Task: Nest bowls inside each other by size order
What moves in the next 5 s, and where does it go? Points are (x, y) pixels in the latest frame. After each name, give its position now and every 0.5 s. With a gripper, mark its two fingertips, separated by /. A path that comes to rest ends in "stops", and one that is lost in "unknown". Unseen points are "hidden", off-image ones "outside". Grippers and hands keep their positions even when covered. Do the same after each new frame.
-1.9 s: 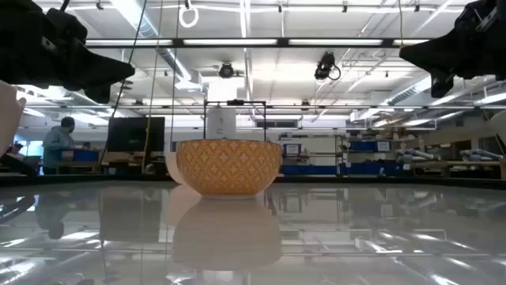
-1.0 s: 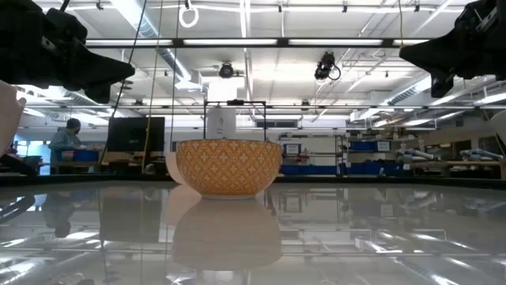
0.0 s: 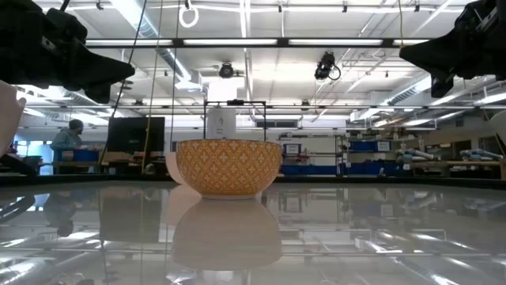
robot's left gripper: (132, 72)/(130, 69) (132, 62)/(130, 60) (136, 55)/(134, 53) (153, 78)/(153, 76) (167, 98)/(171, 91) (168, 112)/(173, 105) (168, 115)/(173, 109) (168, 119)/(172, 112) (169, 121)/(167, 112) (166, 119)/(163, 110) (140, 142)/(133, 134)
robot's right gripper: (399, 54)/(399, 55) (396, 50)/(396, 51) (392, 62)/(392, 63) (365, 84)/(366, 85) (319, 115)/(320, 116) (293, 127)/(297, 129) (285, 131)/(292, 136) (269, 113)/(275, 122) (261, 106)/(271, 115) (219, 133)/(232, 139) (205, 122)/(215, 124)

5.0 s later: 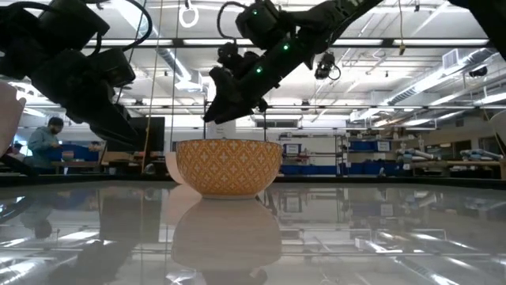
pale pink bowl: (210, 169) (210, 169) (213, 169) (216, 168) (217, 167) hidden (180, 128) (172, 112) (148, 99) (85, 58) (18, 82)
robot's left gripper: (140, 142)/(133, 134) (144, 143)/(141, 137) (143, 145)/(141, 139) (142, 145)/(140, 140) (141, 147)/(139, 142) (157, 112)/(154, 104) (135, 65)/(110, 63) (137, 95)/(123, 99) (107, 102)/(107, 102) (28, 34)/(27, 34) outside
robot's right gripper: (205, 122)/(215, 124) (202, 142)/(213, 143) (200, 154)/(209, 152) (186, 135)/(195, 134) (204, 152)/(211, 150) (215, 163)/(215, 163) (171, 119)/(171, 119) (167, 97)/(167, 97) (157, 57)/(159, 59) outside (269, 45)/(277, 51)

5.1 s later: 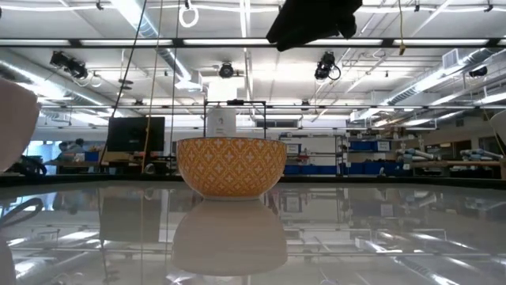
off-white bowl: (501, 128) (501, 128) (501, 128) (499, 131) (443, 97) (273, 46) (233, 47) (226, 61) (198, 69) (93, 53) (12, 41)
robot's left gripper: outside outside outside outside outside outside outside (203, 42)/(178, 59) (169, 74)/(167, 75) (13, 17)/(12, 16) outside
robot's right gripper: (270, 42)/(278, 49) (320, 55)/(324, 68) (503, 115)/(492, 121) outside (429, 100)/(428, 101) (277, 50)/(277, 50) (264, 87)/(265, 88) (258, 85)/(259, 86) (242, 56)/(248, 64) (264, 24)/(272, 34) (272, 40)/(281, 49)

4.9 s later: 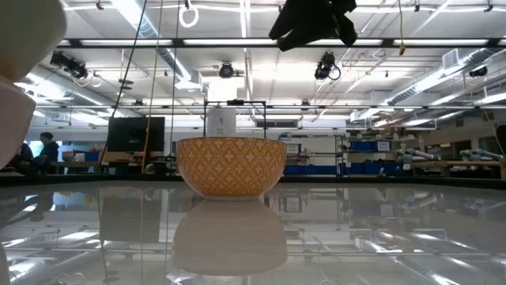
orange patterned bowl: (232, 167) (232, 167) (234, 166) (237, 157) (209, 139) (203, 132) (200, 121) (106, 80) (20, 39) hidden hidden
off-white bowl: (14, 33) (4, 73) (5, 80) stops
robot's left gripper: outside outside outside outside (134, 9)/(88, 12) (171, 75)/(131, 87) (158, 105)/(152, 106) (73, 97)/(72, 97) outside outside outside
robot's right gripper: (271, 41)/(280, 51) (274, 51)/(283, 61) (269, 135)/(283, 139) (270, 166)/(279, 168) (221, 128)/(221, 129) (217, 125)/(217, 125) (212, 119)/(214, 121) (235, 89)/(242, 92) (241, 71)/(248, 76) (249, 76)/(256, 81) (252, 80)/(259, 85)

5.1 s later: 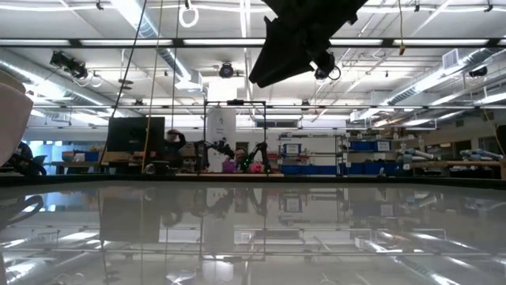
robot's left gripper: outside outside (11, 22)/outside (201, 46)/(198, 41) (189, 20)/(188, 12) (152, 47)/(147, 39) (160, 51)/(158, 45) (159, 56)/(155, 49) (130, 45)/(126, 38) (136, 60)/(133, 54) (136, 59)/(132, 52)
robot's right gripper: (252, 81)/(259, 85) (256, 56)/(263, 62) (317, 7)/(319, 13) (293, 27)/(293, 28) outside (375, 25)/(375, 26) (380, 34)/(379, 34) (380, 48)/(380, 48) (390, 39)/(390, 39) (395, 51)/(395, 51) (399, 38)/(399, 38)

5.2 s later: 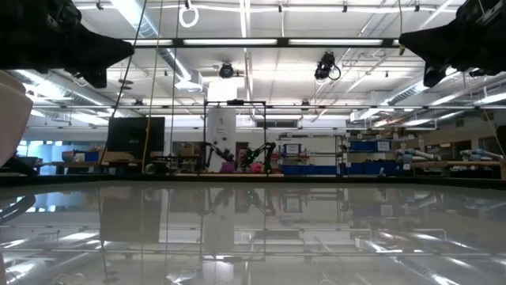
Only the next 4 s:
robot's left gripper: (133, 51)/(130, 47) (132, 63)/(132, 62) (127, 73)/(127, 73) (130, 76)/(129, 75) stops
robot's right gripper: (398, 40)/(398, 40) (409, 33)/(409, 33) (407, 63)/(407, 63) (407, 63)/(407, 63) (407, 59)/(407, 60) stops

